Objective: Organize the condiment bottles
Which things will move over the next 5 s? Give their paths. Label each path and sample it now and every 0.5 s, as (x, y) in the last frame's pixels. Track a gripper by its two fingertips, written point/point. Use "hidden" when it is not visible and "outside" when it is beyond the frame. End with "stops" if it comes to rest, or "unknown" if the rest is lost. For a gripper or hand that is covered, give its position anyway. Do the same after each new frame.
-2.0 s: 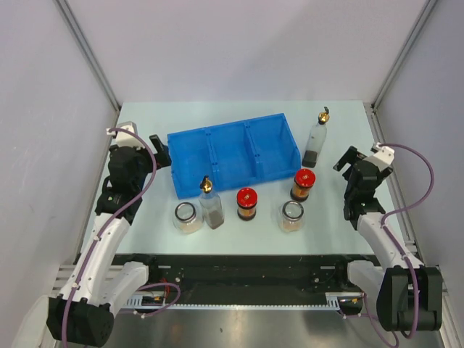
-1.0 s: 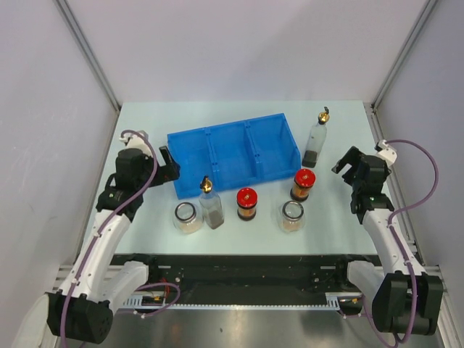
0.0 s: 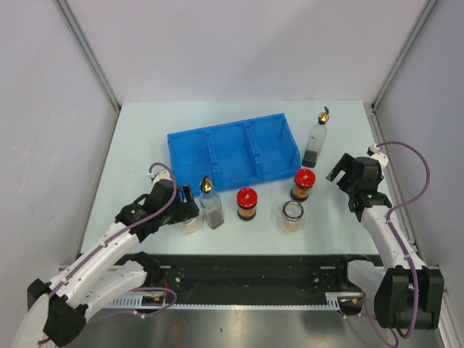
round glass jar with silver lid: (187, 217) (187, 216) (186, 216) (181, 216) (180, 184) (185, 152) (193, 150) stops
robot's left gripper: (174, 216)/(197, 209) (173, 215)/(195, 208) (174, 213)/(193, 208) (168, 213)/(187, 209) (164, 179)/(185, 175) (178, 142)/(197, 140) (184, 142)/(201, 143) (187, 146)/(204, 147) (184, 146)/(206, 146) (179, 136)/(203, 136) (175, 136)/(202, 137)
robot's right gripper: (333, 172)/(354, 185) (332, 173)/(353, 187) (332, 175)/(353, 188) (332, 177)/(353, 190) (335, 177)/(355, 191) (334, 176)/(355, 190) (334, 177)/(354, 191) (333, 179)/(354, 193) (332, 177)/(353, 191) (331, 179)/(353, 192) (317, 180)/(341, 189)

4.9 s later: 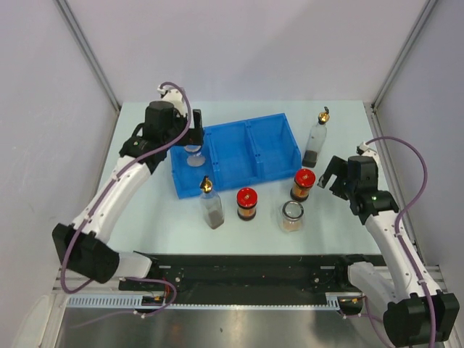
round glass jar with silver lid: (291, 216) (291, 216) (291, 216) (291, 216) (282, 198) (258, 157) (226, 150) (208, 163) (202, 172) (199, 172) (197, 170)
robot's left gripper: (177, 131)/(203, 132) (169, 144)/(195, 146) (168, 151)/(194, 152) (166, 154)/(193, 155) (162, 154)/(189, 155) (151, 157)/(177, 153) (137, 164)/(163, 155) (137, 167)/(163, 157) stops
robot's right gripper: (321, 179)/(344, 190) (298, 192)/(323, 197) (282, 207)/(307, 208) (284, 208)/(303, 208) (276, 194)/(296, 193) (252, 148)/(274, 145) (213, 136)/(232, 131) (200, 159)/(217, 152) (193, 172)/(210, 165) (190, 164)/(206, 157) (190, 165)/(206, 158)

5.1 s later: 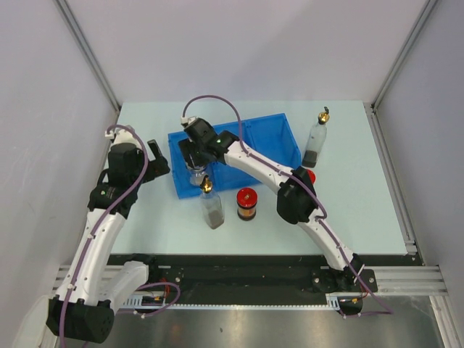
tall glass bottle with gold spout: (211, 205) (211, 205) (211, 205) (211, 205) (211, 205) (211, 205) (211, 205) (211, 205) (212, 205) (211, 189) (223, 149)
robot's left gripper: (140, 170)/(165, 161) (141, 170)/(166, 161) (143, 169)/(168, 160) (156, 165)/(180, 162) (175, 177)/(195, 182) (192, 184)/(209, 197) (202, 181)/(221, 191) (202, 180)/(218, 186) (207, 180)/(216, 183) (207, 162)/(217, 165) (218, 124)/(229, 127)
robot's right gripper: (189, 165)/(205, 159) (188, 165)/(205, 158) (185, 164)/(205, 155) (195, 138)/(219, 130) (237, 129)/(263, 126) (248, 129)/(275, 128) (250, 135)/(277, 133) (253, 138)/(280, 137) (256, 141)/(283, 140) (261, 144)/(288, 143) (266, 143)/(293, 143)

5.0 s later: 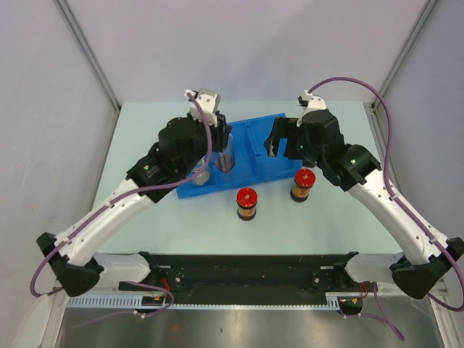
tall glass bottle with gold spout: (223, 146) (225, 133) (227, 127) (230, 129) stops
tall glass bottle with gold spout: (315, 141) (315, 141) (315, 141) (315, 141) (315, 141) (315, 141) (315, 141) (315, 141) (316, 141) (317, 140) (314, 127)
robot's left gripper: (220, 122)/(231, 125) (226, 97)/(237, 99) (223, 103)/(232, 103) (226, 107)/(235, 107) (218, 106)/(242, 106) (197, 97)/(224, 96) (179, 123)/(206, 122) (178, 139)/(205, 139) stops
robot's right gripper: (266, 143)/(293, 143) (273, 141)/(300, 142) (285, 139)/(312, 141) (289, 138)/(316, 141) (292, 139)/(320, 143) (304, 133)/(332, 138) (304, 125)/(331, 131) (308, 119)/(330, 123) (317, 120)/(326, 121) (320, 120)/(330, 122) (324, 100)/(335, 102)

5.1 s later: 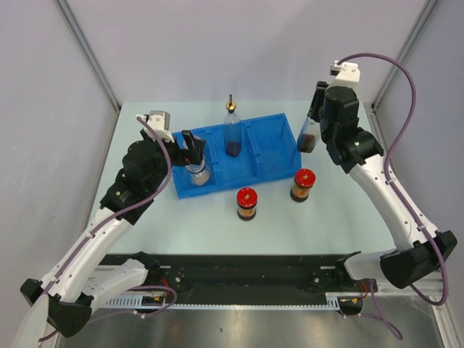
tall glass bottle with gold spout: (313, 125) (274, 133) (251, 137) (239, 142) (235, 146) stops
robot's left gripper: (177, 138)/(204, 140) (175, 144)/(202, 146) (174, 152)/(200, 154) (174, 155)/(200, 157) (175, 156)/(201, 158) (178, 157)/(203, 160) (188, 159)/(213, 165) (202, 163)/(225, 170) stops
robot's right gripper: (317, 98)/(328, 100) (270, 101)/(281, 101) (243, 106)/(253, 104) (232, 121)/(242, 119) (229, 124)/(238, 122) (221, 123)/(239, 119) (222, 125)/(247, 119) (252, 143)/(280, 138) (300, 166)/(326, 171) (295, 175)/(320, 180) (296, 178)/(315, 182)

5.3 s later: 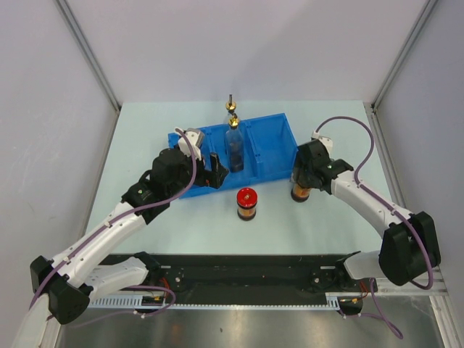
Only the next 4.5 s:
red-lidded sauce jar: (303, 185) (301, 162) (287, 131) (278, 134) (271, 135) stops
robot's left gripper: (204, 164)/(228, 170) (204, 164)/(228, 170) (205, 164)/(228, 170) (205, 165)/(229, 172) (206, 166)/(229, 172) (211, 173)/(234, 181) (221, 180)/(243, 190) (235, 187)/(257, 199) (238, 193)/(258, 205) (242, 194)/(257, 203)
robot's right gripper: (296, 178)/(315, 182) (299, 166)/(319, 170) (281, 122)/(300, 124) (267, 125)/(284, 126) (264, 130)/(281, 130) (261, 126)/(284, 126) (268, 117)/(293, 119) (285, 134)/(312, 137) (289, 143)/(316, 147) (294, 145)/(320, 149)

